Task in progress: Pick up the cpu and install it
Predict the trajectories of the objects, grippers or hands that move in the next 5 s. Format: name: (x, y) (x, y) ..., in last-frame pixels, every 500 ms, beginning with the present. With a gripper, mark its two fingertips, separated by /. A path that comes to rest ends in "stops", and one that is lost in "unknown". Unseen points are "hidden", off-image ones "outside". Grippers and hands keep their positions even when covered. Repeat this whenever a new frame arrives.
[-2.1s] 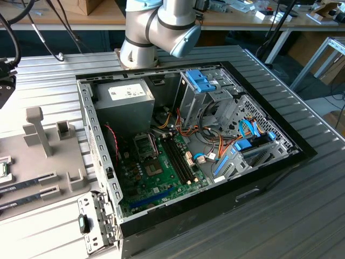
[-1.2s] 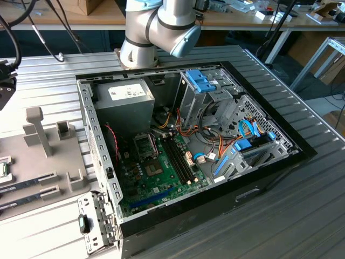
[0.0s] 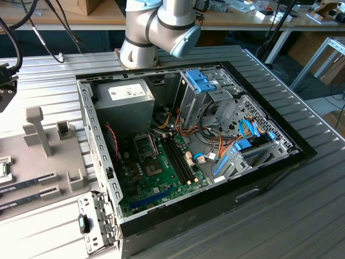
gripper: outside outside outside outside outside outside outside outside outside stops

